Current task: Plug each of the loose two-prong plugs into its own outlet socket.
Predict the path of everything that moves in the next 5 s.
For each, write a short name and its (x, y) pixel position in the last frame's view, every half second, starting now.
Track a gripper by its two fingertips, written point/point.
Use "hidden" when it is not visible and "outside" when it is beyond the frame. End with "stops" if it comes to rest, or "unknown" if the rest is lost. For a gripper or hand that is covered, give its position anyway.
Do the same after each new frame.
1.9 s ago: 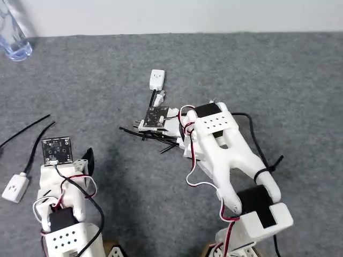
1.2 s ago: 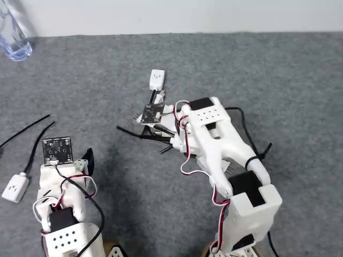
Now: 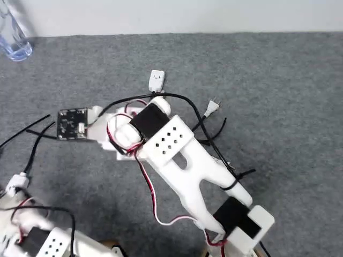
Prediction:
white outlet socket with black cord: (79, 139) (46, 148) hidden hidden hidden (39, 156) stops
white outlet socket with black cord: hidden (186, 155) (186, 155) (186, 155) (186, 155) (186, 155) (186, 155) (186, 155) (186, 155) (178, 153) (169, 151)
left gripper: (0, 194)/(17, 187) (0, 211)/(14, 202) (2, 210)/(20, 200) (6, 207)/(26, 198) (11, 205)/(31, 196) (16, 202)/(36, 194) (36, 199)/(59, 191) stops
right gripper: (109, 150)/(110, 134) (74, 158)/(74, 142) (56, 158)/(56, 128) (76, 152)/(79, 119) (120, 143)/(129, 114) (163, 134)/(180, 110) (209, 163)/(223, 143) (208, 171)/(222, 152) (203, 170)/(214, 153) (198, 167)/(208, 152) (193, 164)/(202, 150)

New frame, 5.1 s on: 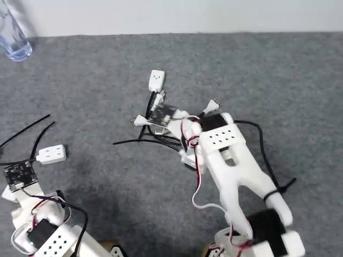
white outlet socket with black cord: (167, 151) (174, 142) (176, 151) (176, 160) (174, 164) (173, 167) (173, 168) (170, 176) (144, 171) (103, 169) (58, 177)
left gripper: (36, 199)/(59, 191) (36, 199)/(59, 191) (36, 199)/(59, 191) (36, 199)/(59, 191) (36, 199)/(59, 191) (36, 199)/(59, 191) (36, 199)/(59, 191) (36, 199)/(59, 191) (16, 211)/(35, 200) outside outside
right gripper: (192, 164)/(200, 150) (199, 157)/(207, 143) (199, 164)/(207, 150) (197, 170)/(205, 156) (195, 175)/(204, 160) (192, 179)/(202, 163) (190, 182)/(200, 166) (190, 187)/(197, 172) (170, 178)/(174, 163) (130, 172)/(132, 156) (83, 178)/(82, 162)

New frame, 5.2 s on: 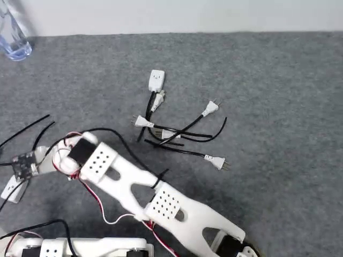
right gripper: (65, 182)/(63, 166) (82, 160)/(83, 141) (98, 137)/(102, 117) (138, 94)/(152, 78) (163, 106)/(180, 91) (190, 166)/(205, 151) (207, 173)/(219, 156) (207, 172)/(212, 150) (198, 164)/(198, 134) (193, 161)/(187, 123) (193, 152)/(190, 127)

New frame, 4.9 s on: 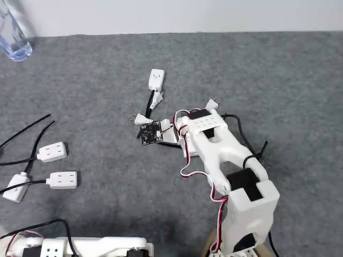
white two-prong plug with black cord: (193, 122) (194, 138) (199, 142) hidden hidden (286, 188) (286, 197) (286, 197) (286, 197) hidden hidden
white two-prong plug with black cord: (193, 151) (193, 150) (196, 158) (224, 157) (278, 156) (314, 158) (319, 162) (320, 162) hidden hidden hidden
white two-prong plug with black cord: (190, 132) (192, 135) (198, 143) (226, 148) (272, 157) (299, 166) (297, 171) (297, 171) (297, 171) (301, 172) (306, 174)
white two-prong plug with black cord: (168, 126) (170, 134) stops
right gripper: (193, 152)/(190, 124) (195, 151)/(192, 137) (199, 157)/(197, 147) (226, 157)/(225, 147) (268, 163)/(269, 153) (300, 172)/(304, 160) (313, 182)/(322, 166) (312, 183)/(322, 167) (294, 178)/(306, 162) (288, 176)/(302, 161) (291, 175)/(305, 162)

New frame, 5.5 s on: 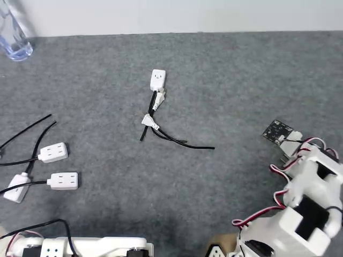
right gripper: (294, 174)/(308, 162) (296, 172)/(307, 162) (298, 171)/(307, 161) (301, 168)/(312, 158) (304, 168)/(318, 155) (300, 170)/(316, 157) (264, 171)/(281, 158) (228, 171)/(245, 158) (193, 155)/(209, 141) (166, 139)/(177, 123) (152, 135)/(161, 118)

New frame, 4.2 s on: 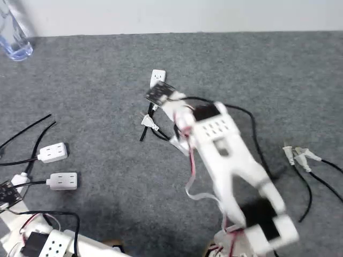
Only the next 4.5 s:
white two-prong plug with black cord: (172, 135) (172, 135) (171, 135) (174, 135) (177, 134) (200, 144) (279, 164) (322, 169) stops
left gripper: (24, 228)/(43, 215) (24, 228)/(43, 216) (24, 228)/(43, 216) (24, 228)/(43, 216) (24, 228)/(43, 216) (24, 228)/(43, 216) (24, 228)/(43, 216) (25, 227)/(44, 216) (28, 224)/(47, 213) (30, 221)/(51, 210)
right gripper: (180, 146)/(194, 131) (156, 135)/(166, 118) (148, 136)/(157, 118) (153, 135)/(160, 120) (160, 133)/(165, 123) (186, 145)/(189, 136) (260, 163)/(265, 155) (305, 169)/(312, 160) (307, 171)/(317, 159) (309, 172)/(322, 159)

